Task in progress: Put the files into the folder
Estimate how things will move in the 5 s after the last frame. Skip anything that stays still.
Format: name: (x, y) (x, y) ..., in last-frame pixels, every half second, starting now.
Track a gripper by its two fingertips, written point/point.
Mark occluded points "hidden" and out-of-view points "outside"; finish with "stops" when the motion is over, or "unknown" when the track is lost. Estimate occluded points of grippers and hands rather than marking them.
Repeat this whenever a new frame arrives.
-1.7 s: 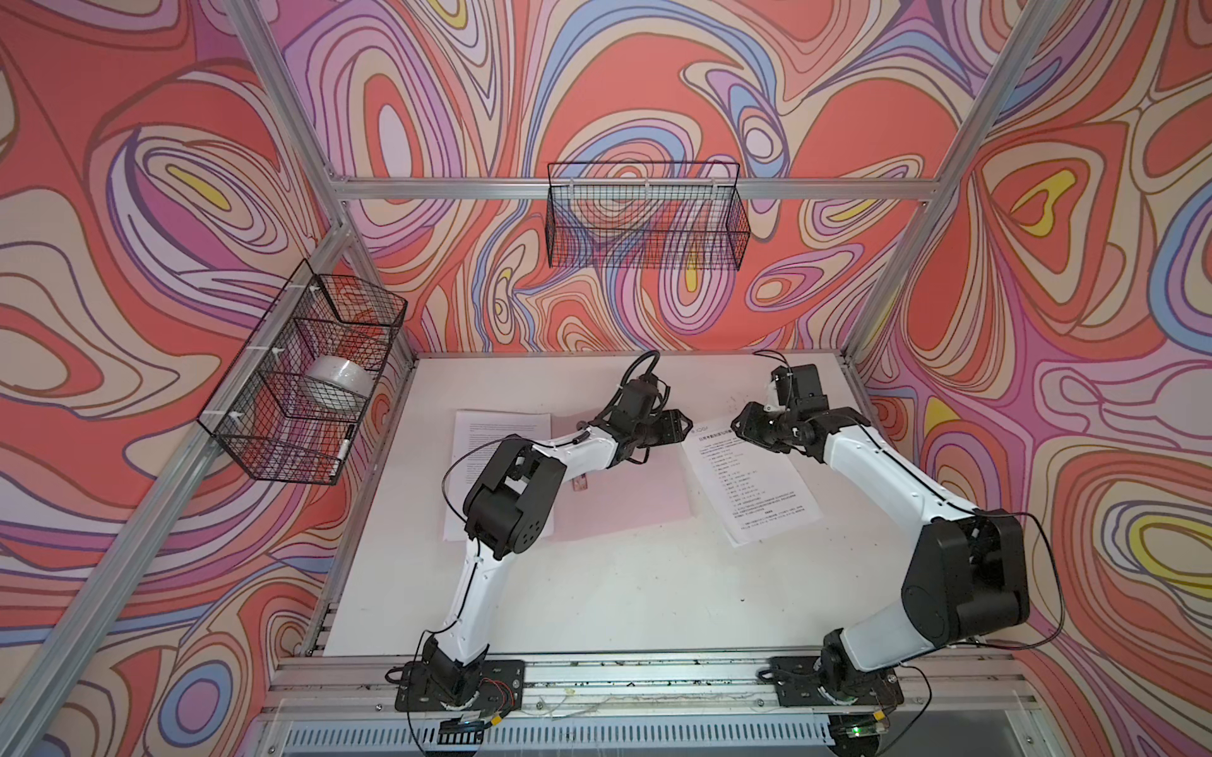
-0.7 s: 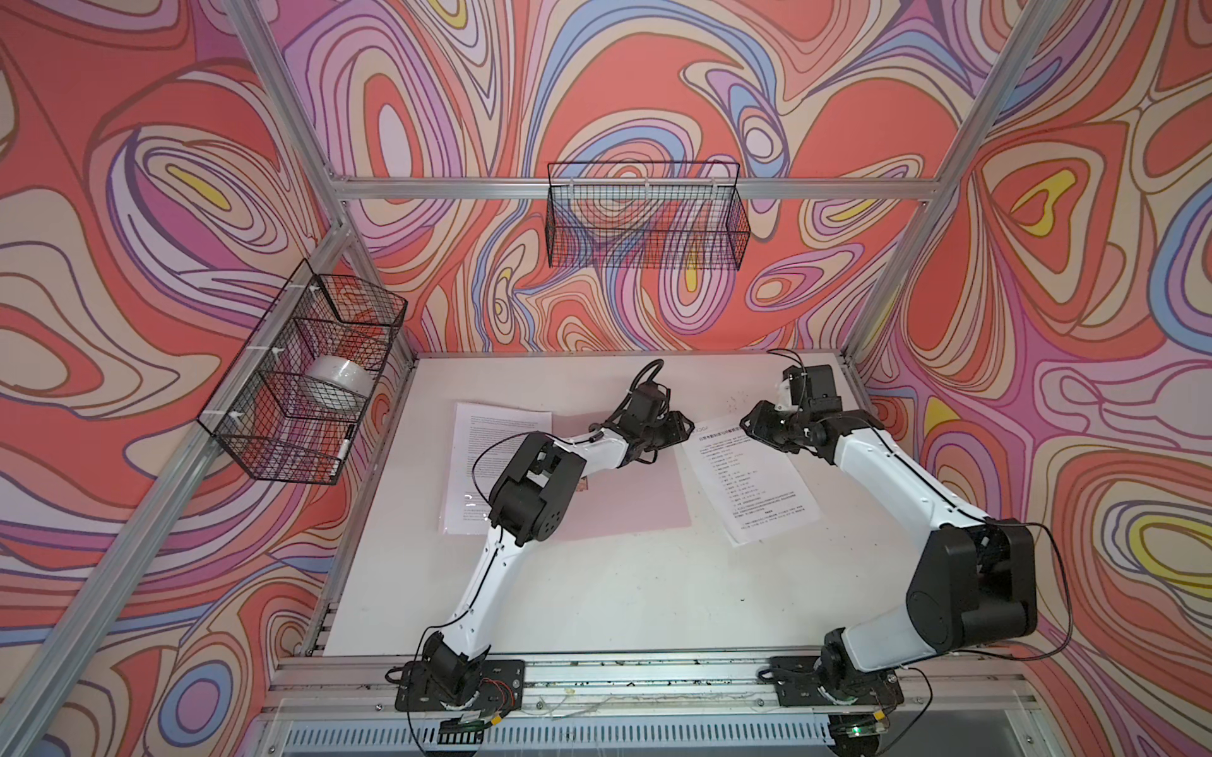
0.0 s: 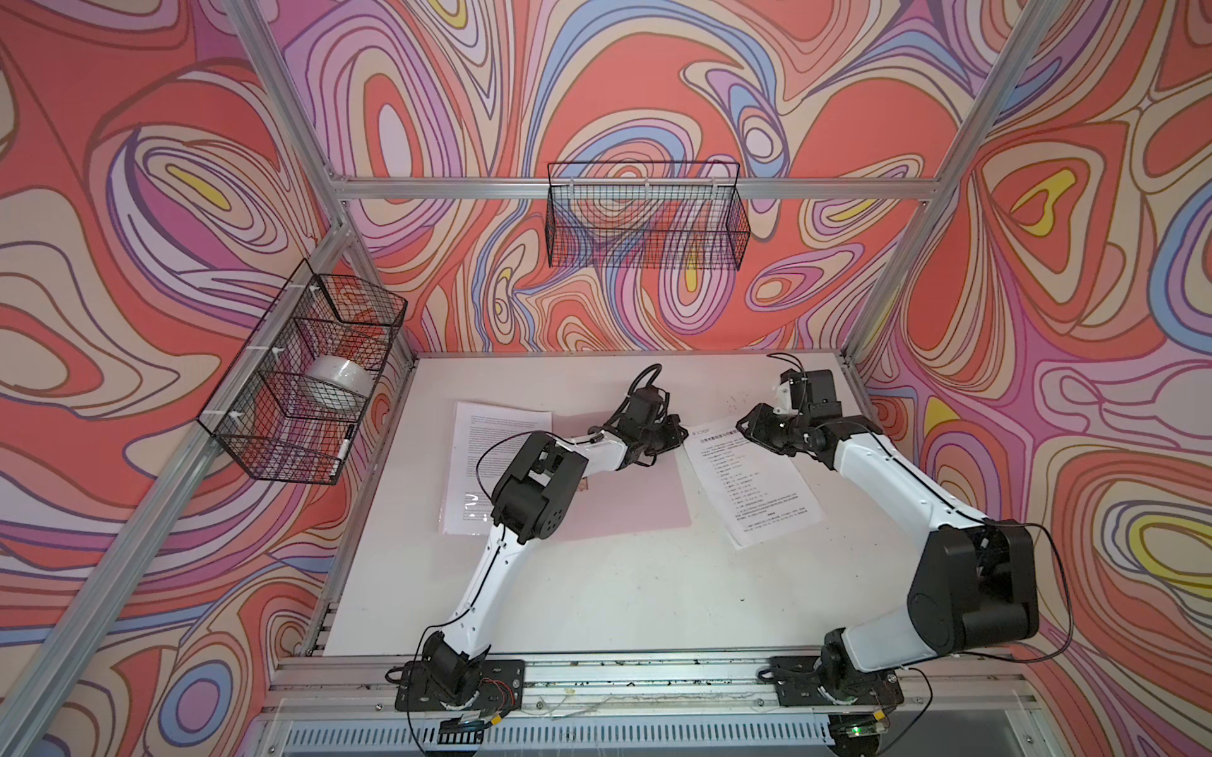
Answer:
white sheet with heading and list: (752, 484) (735, 484) (720, 483) (698, 470) (668, 461) (659, 465) (643, 463) stops
robot's left gripper: (689, 434)/(689, 434) (710, 411)/(710, 411) (723, 416)/(723, 416) (691, 392)/(692, 392) (623, 390)/(623, 390) (605, 396)/(606, 396) (593, 408)/(594, 408) stops
robot's right gripper: (738, 424)/(752, 431) (741, 418)/(754, 425) (751, 416)/(764, 422) (752, 417)/(764, 424) (746, 418)/(757, 424) (708, 439)/(721, 443) (701, 443)/(712, 447) stops

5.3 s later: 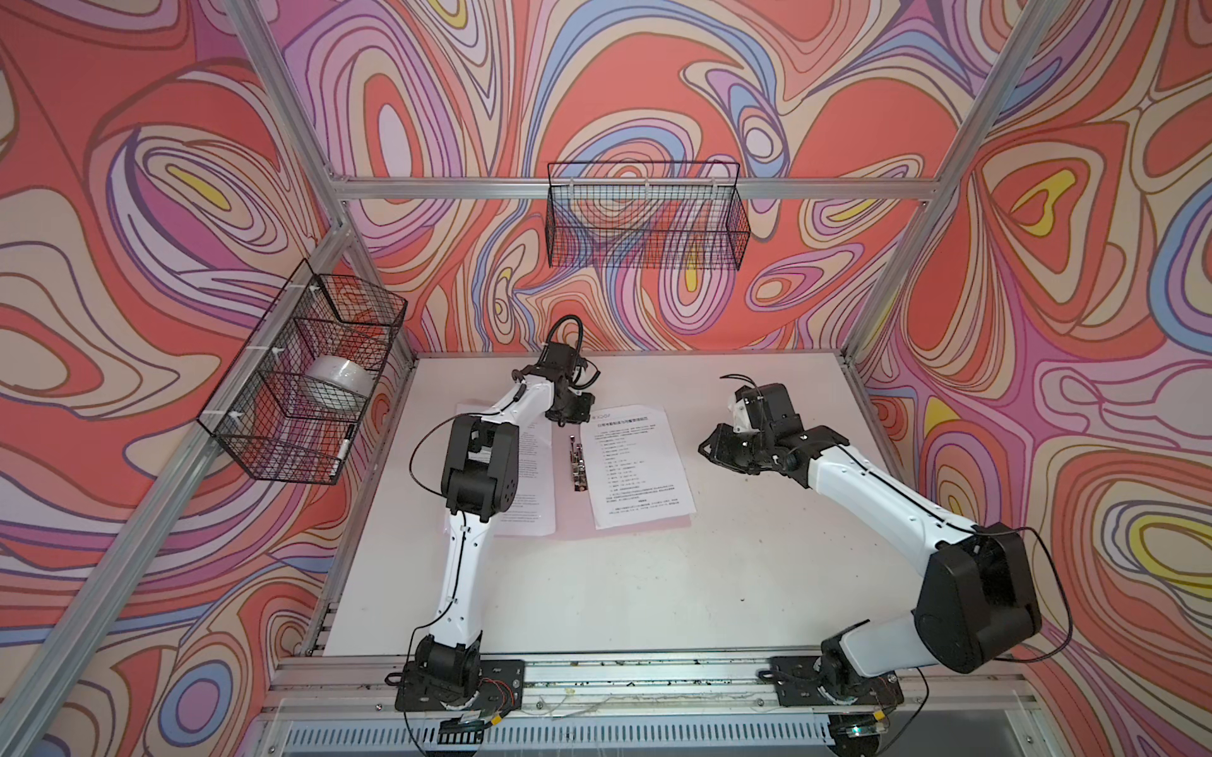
robot's left gripper: (586, 416)/(587, 416) (586, 417)/(587, 417) (586, 413)/(587, 413) (582, 415)/(586, 415) (569, 415)/(589, 418) (543, 392)/(572, 396) (482, 449)/(514, 443) (473, 461)/(503, 451) (497, 497)/(512, 488) (505, 509)/(515, 502) (508, 520)/(516, 515)
robot's right gripper: (700, 449)/(710, 452) (696, 456)/(707, 460) (690, 463)/(700, 467) (686, 467)/(695, 471) (684, 467)/(694, 470) (680, 464)/(694, 469) (674, 460)/(687, 466) (678, 453)/(691, 457) (624, 395)/(635, 396) (579, 428)/(589, 428) (567, 426)/(579, 427)

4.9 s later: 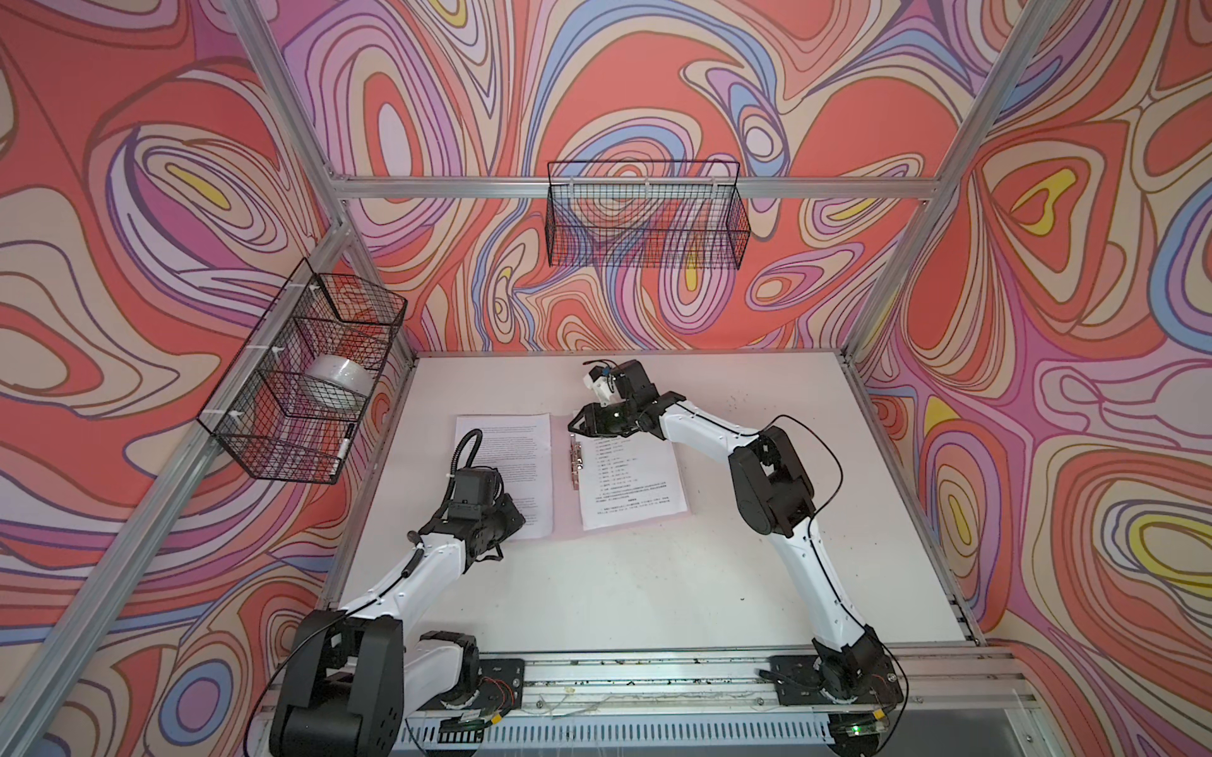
robot's right gripper: (569, 428)/(580, 428) (564, 428)/(576, 429) (561, 430)/(573, 430) (557, 436)/(568, 436) (555, 434)/(565, 434) (552, 438)/(562, 438) (552, 433)/(562, 433) (556, 444)/(566, 443) (571, 451)/(579, 453) (574, 468)/(581, 471) (567, 466)/(571, 470)

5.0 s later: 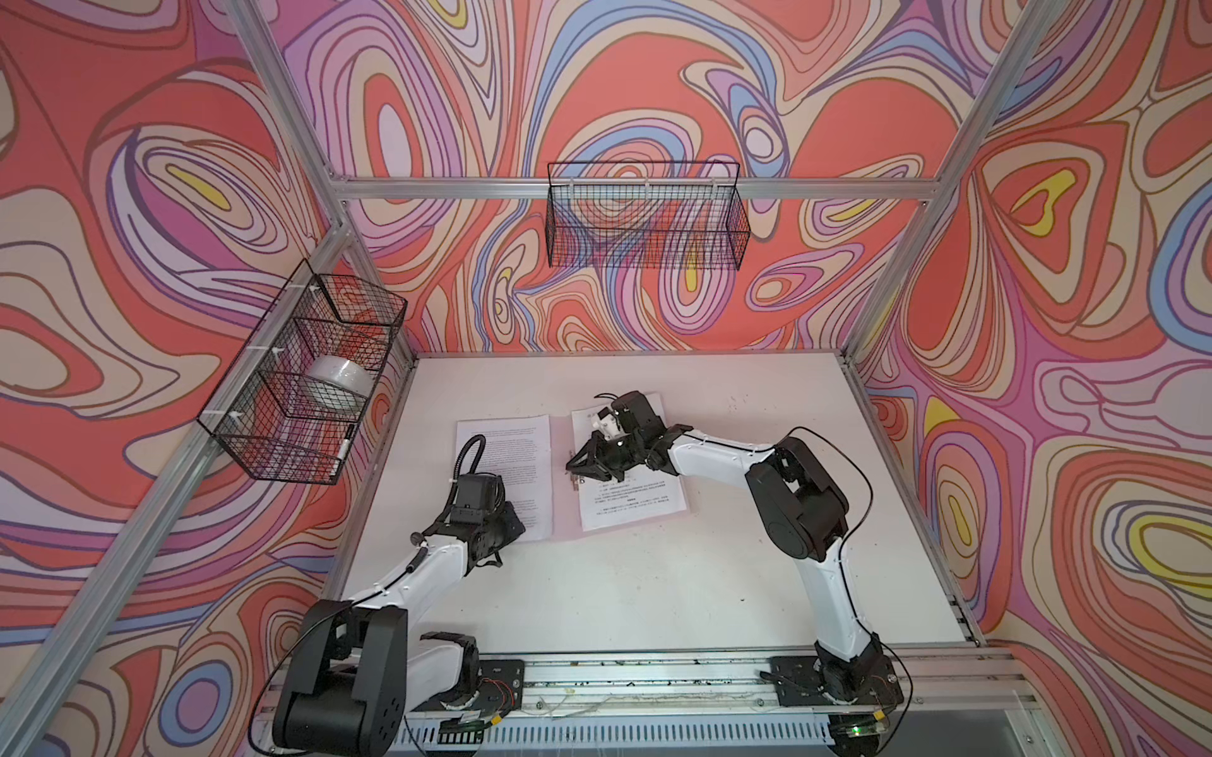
white sheet with heading and list: (627, 462) (627, 462) (627, 462) (622, 457) (608, 441) (607, 437) (617, 447) (619, 447) (621, 447) (626, 451) (634, 458)
white sheet with dense paragraphs: (500, 479) (500, 479) (500, 479) (501, 486) (504, 508) (506, 512) (511, 509) (513, 509) (515, 507) stops
robot's left gripper: (509, 527)/(514, 523) (509, 527)/(514, 523) (509, 527)/(514, 523) (509, 527)/(514, 523) (512, 524)/(515, 521) (514, 519)/(516, 517) (515, 516)/(517, 515) (517, 515)/(519, 514) (519, 514)/(521, 513) (520, 514)/(521, 513) (508, 506)/(528, 495)
robot's right gripper: (567, 466)/(571, 470) (568, 470)/(572, 474) (568, 474)/(571, 478) (568, 476)/(568, 476) (570, 480)/(570, 480) (573, 483)/(573, 483) (586, 483)/(586, 484) (591, 487)/(591, 487) (593, 488)/(594, 488) stops

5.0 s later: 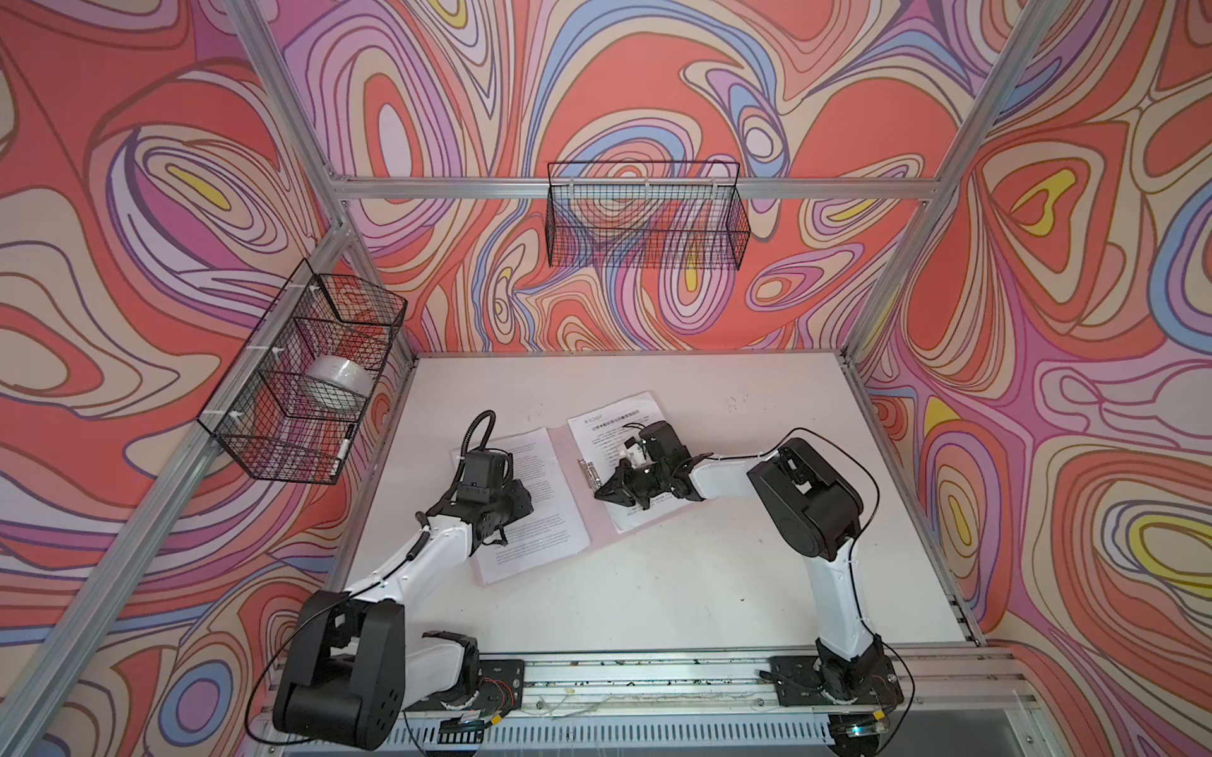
white sheet with heading and list: (634, 458) (665, 464) (672, 466) (672, 466) (668, 466) (635, 466) (650, 472) (668, 473) stops
pink folder: (579, 483) (608, 481) (617, 479) (617, 479) (614, 475) (592, 463) (610, 463) (628, 464) (638, 464) (649, 466) (657, 472)
white sheet with dense paragraphs: (521, 502) (549, 494) (559, 490) (559, 488) (558, 481) (542, 457) (563, 444) (581, 441) (606, 445) hidden hidden
robot's left gripper: (508, 506)/(528, 495) (482, 494)/(510, 480) (492, 532)/(519, 512) (507, 536)/(526, 519) (523, 515)/(523, 514) (514, 472)/(514, 471) (540, 450)/(541, 450) (564, 457)/(586, 453) (608, 440)/(647, 437) (650, 451)/(689, 449) (652, 465)/(690, 463)
robot's right gripper: (597, 496)/(597, 496) (626, 494)/(626, 494) (634, 494)/(634, 494) (634, 493)/(634, 493) (634, 492)/(634, 492) (642, 464)/(649, 473) (687, 467)/(697, 475) (688, 473)/(699, 481) (684, 472)/(694, 479) (738, 452)/(748, 461) (741, 458)/(757, 471)

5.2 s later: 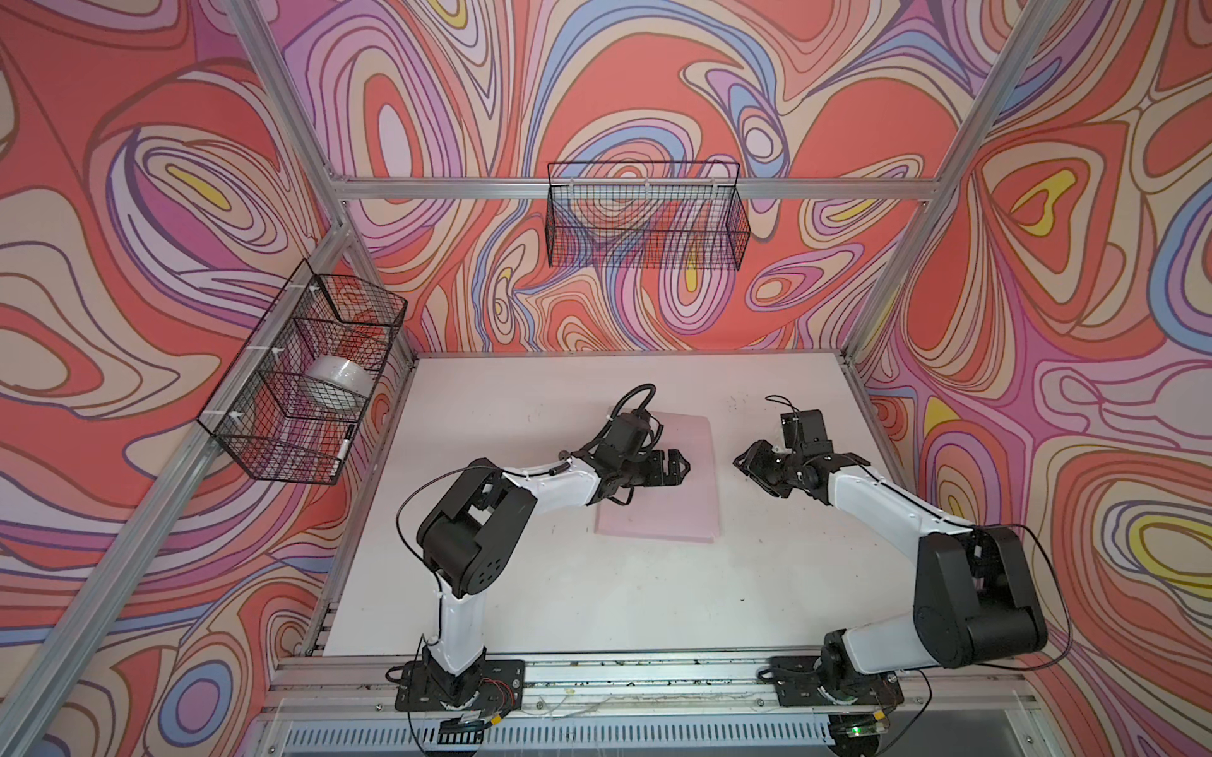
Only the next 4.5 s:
robot's left gripper: (652, 470)/(689, 468) (637, 464)/(678, 463) (613, 447)/(656, 450) (560, 453)/(609, 456) (510, 468)/(562, 469) (428, 485)/(477, 469) (446, 482)/(493, 473) (451, 453)/(498, 445) (456, 460)/(502, 454) unknown
robot's right gripper: (735, 462)/(750, 473) (709, 464)/(721, 475) (683, 455)/(695, 464) (694, 448)/(710, 458) (705, 439)/(728, 448) (713, 442)/(755, 449) (761, 429)/(808, 437) stops

